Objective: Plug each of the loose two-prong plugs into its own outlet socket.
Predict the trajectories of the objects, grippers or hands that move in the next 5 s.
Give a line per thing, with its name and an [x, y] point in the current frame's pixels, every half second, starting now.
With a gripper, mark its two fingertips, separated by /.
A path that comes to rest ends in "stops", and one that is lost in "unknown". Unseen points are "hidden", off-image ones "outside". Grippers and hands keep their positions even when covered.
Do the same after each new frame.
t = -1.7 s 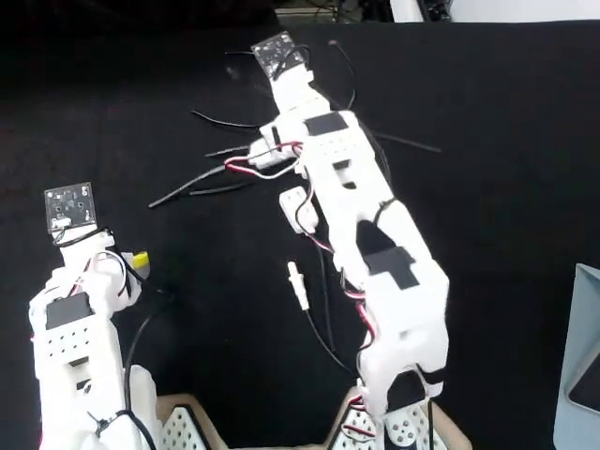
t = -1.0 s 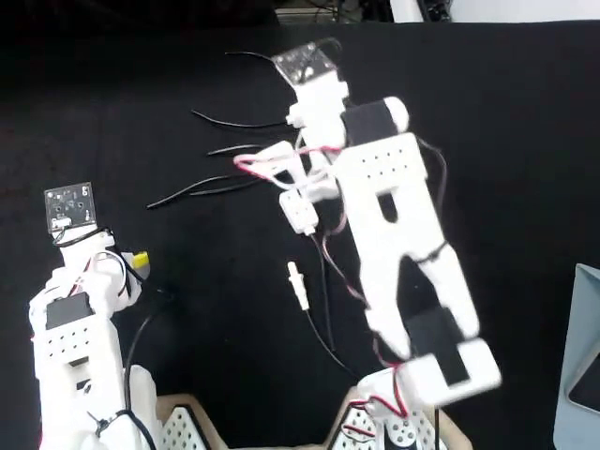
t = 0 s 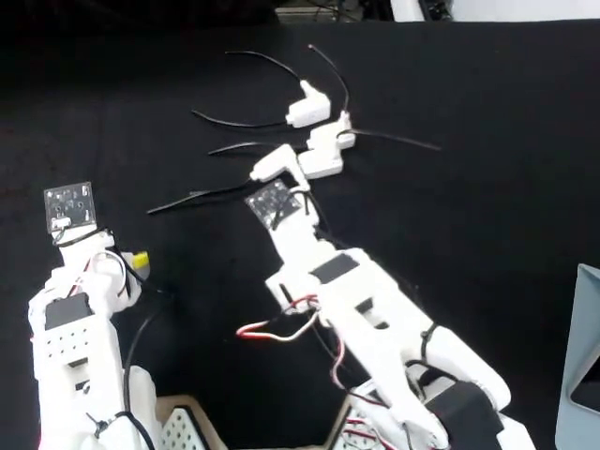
white two-prong plug with black cord: [298, 286] [302, 260] [307, 233] [318, 234] [332, 241] [343, 247] [350, 249] [351, 260] [348, 276] [339, 276] [331, 277]
right gripper: [288, 288]/[308, 278] [294, 260]/[311, 256] [300, 232]/[314, 233] [313, 232]/[325, 232] [327, 240]/[339, 237] [339, 245]/[349, 243] [347, 245]/[356, 252] [350, 254]/[354, 265] [350, 270]/[348, 282] [340, 270]/[338, 282] [332, 271]/[330, 283]

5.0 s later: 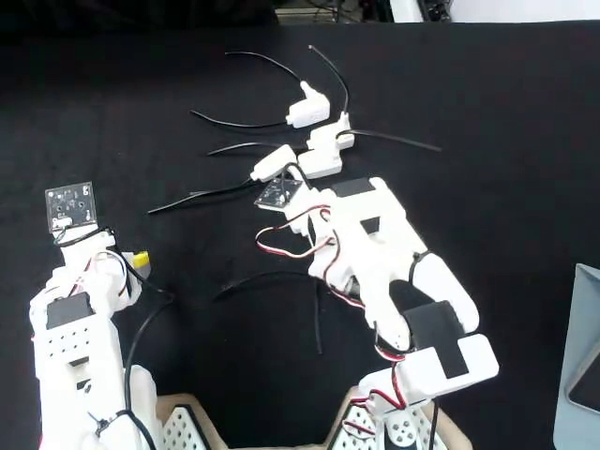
white two-prong plug with black cord: [331, 277] [333, 280] [335, 284] [340, 290] [327, 278] [299, 253] [272, 228] [259, 245] [260, 251] [262, 253] [308, 223]
left gripper: [105, 259]/[146, 252] [105, 259]/[146, 252] [105, 259]/[146, 252] [105, 259]/[146, 252] [117, 247]/[161, 242] [137, 227]/[187, 224] [157, 207]/[212, 207] [185, 219]/[239, 224] [194, 218]/[249, 226] [199, 223]/[252, 233] [179, 220]/[232, 225]
right gripper: [332, 271]/[330, 283] [334, 274]/[332, 287] [336, 278]/[334, 290] [341, 284]/[339, 297] [325, 275]/[327, 283] [294, 253]/[302, 254] [263, 232]/[277, 225] [253, 251]/[267, 243] [253, 257]/[266, 248] [254, 258]/[267, 250] [300, 226]/[315, 220]

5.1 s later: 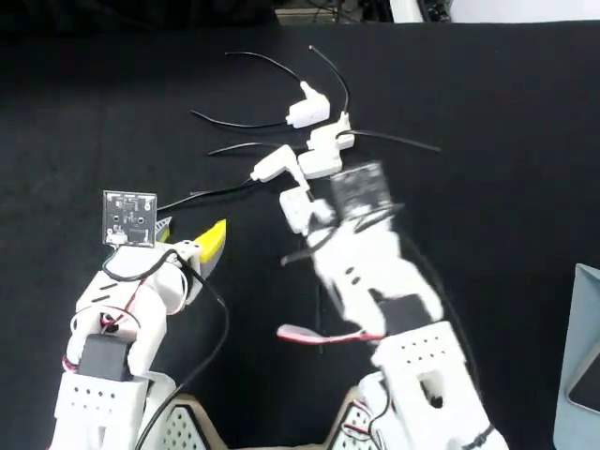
white two-prong plug with black cord: [323, 213] [386, 187] [395, 187] [395, 187] [395, 187] [395, 187] [395, 187] [376, 198] [319, 217] [270, 232] [256, 238]
white outlet socket with black cord: [299, 210] [299, 210] [299, 210] [295, 215] [275, 235] [250, 254] [243, 260] stops
left gripper: [172, 217]/[225, 220] [226, 210]/[274, 215] [273, 207]/[311, 210] [283, 207]/[317, 210] [268, 225]/[292, 233] [247, 240]/[269, 256] [238, 244]/[260, 263] [194, 224]/[217, 234] [129, 245]/[152, 245] [101, 279]/[124, 276] [99, 287]/[122, 283]
right gripper: [315, 216]/[330, 210] [377, 188]/[393, 187] [385, 187]/[401, 187] [385, 187]/[401, 187] [385, 187]/[401, 187] [385, 187]/[401, 187] [385, 187]/[401, 187] [367, 199]/[383, 197] [311, 220]/[325, 214] [263, 237]/[276, 228] [250, 243]/[262, 234]

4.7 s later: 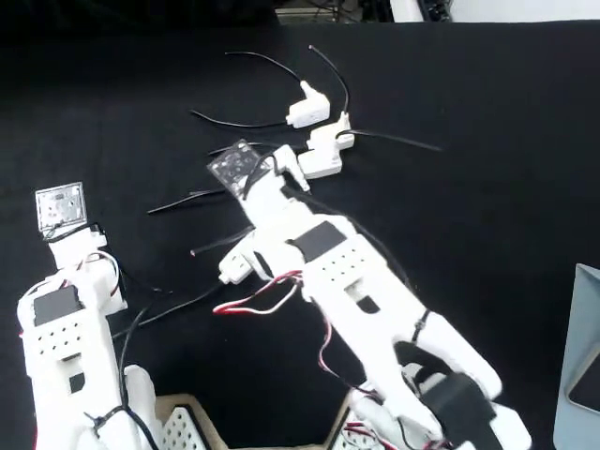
white two-prong plug with black cord: [257, 237] [255, 239] [253, 241] [251, 243] [253, 247] [251, 241] [273, 205] [291, 179] stops
white outlet socket with black cord: [242, 261] [242, 261] [242, 261] [241, 262] [243, 266] [242, 261] [263, 222] [280, 194] stops
left gripper: [99, 287]/[122, 283] [99, 287]/[122, 283] [99, 287]/[122, 283] [100, 288]/[123, 285] [100, 289]/[123, 285] [100, 289]/[123, 285] [100, 289]/[123, 285] [106, 284]/[128, 281] [121, 274]/[141, 274] [136, 274]/[152, 275] [143, 287]/[158, 288]
right gripper: [251, 242]/[263, 233] [249, 244]/[262, 234] [247, 246]/[260, 236] [245, 247]/[257, 238] [248, 251]/[260, 242] [245, 245]/[258, 236] [268, 209]/[281, 201] [296, 203]/[312, 196] [323, 244]/[340, 238] [343, 255]/[357, 251] [351, 270]/[363, 266]

